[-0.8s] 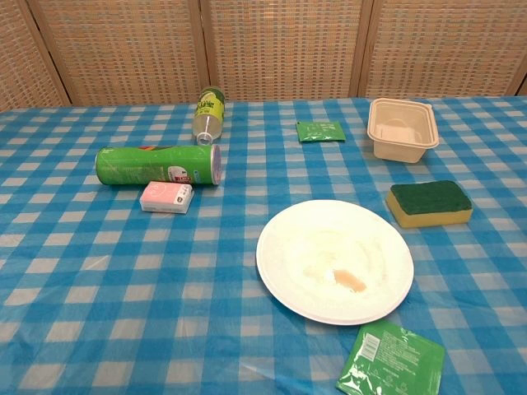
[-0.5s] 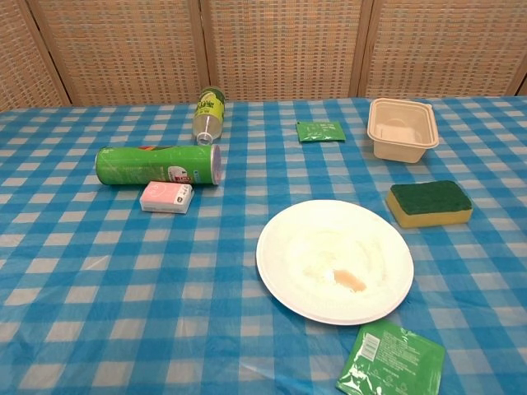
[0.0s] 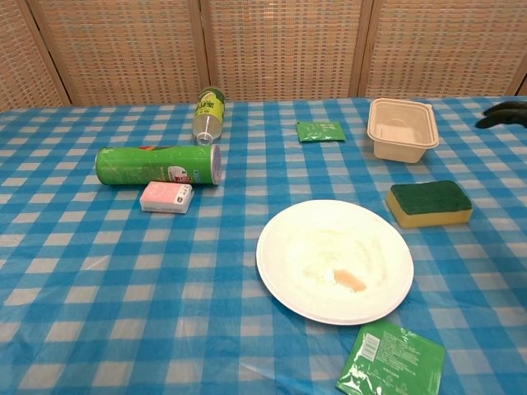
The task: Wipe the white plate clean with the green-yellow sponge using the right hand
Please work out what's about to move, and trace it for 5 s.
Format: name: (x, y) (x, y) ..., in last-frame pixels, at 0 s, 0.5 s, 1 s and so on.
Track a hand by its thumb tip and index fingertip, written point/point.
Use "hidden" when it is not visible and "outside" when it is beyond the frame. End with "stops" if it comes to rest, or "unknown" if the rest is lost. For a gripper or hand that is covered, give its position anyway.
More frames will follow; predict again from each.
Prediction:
green-yellow sponge: (429, 203) (429, 203) (429, 203) (431, 191) (391, 179) (340, 209) (322, 244) (324, 267) (327, 273) (326, 253) (338, 275)
right robot hand: (525, 177)/(476, 126) (417, 213)/(366, 159) (424, 228)/(377, 189) (410, 210)/(388, 181) (362, 188)/(347, 155) (311, 218)/(297, 183) (295, 258)/(281, 222) (299, 284)/(285, 248) (300, 291)/(286, 254) (298, 269)/(286, 231) (309, 293)/(296, 255)

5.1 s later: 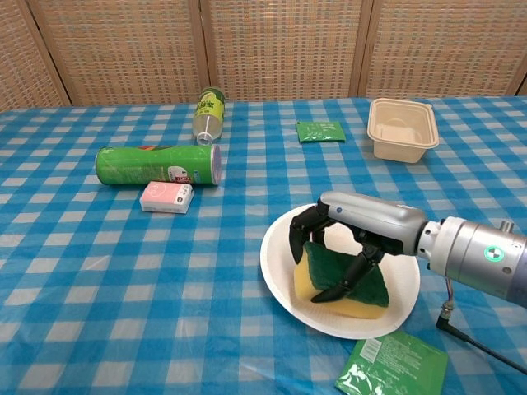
green-yellow sponge: (341, 281) (325, 258) (309, 260) (310, 281) (310, 281) (284, 263) (278, 263) (286, 273) (286, 253) (298, 258) (294, 245)
white plate: (340, 271) (329, 268) (329, 268) (334, 274) (337, 273) (320, 261) (315, 258) (325, 258) (325, 253) (330, 256) (331, 252)
right robot hand: (311, 300)/(298, 263) (297, 273)/(287, 234) (278, 271)/(271, 234) (278, 296)/(270, 259) (276, 294)/(269, 259) (251, 269)/(250, 234) (247, 268)/(246, 233) (251, 281)/(251, 248) (252, 260)/(254, 227) (263, 266)/(264, 234) (258, 254)/(259, 221)

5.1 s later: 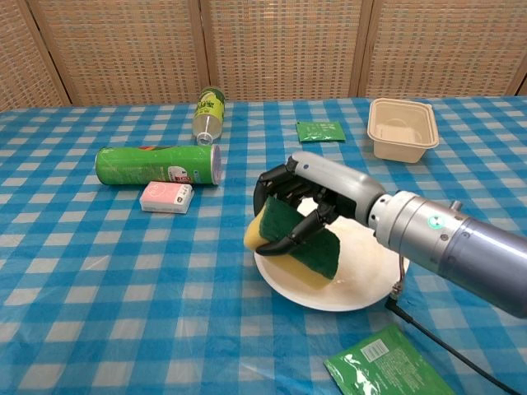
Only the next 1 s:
green-yellow sponge: (292, 242) (352, 160) (423, 186)
right robot hand: (256, 251)/(257, 217) (315, 164)/(317, 129) (390, 201)/(383, 171)

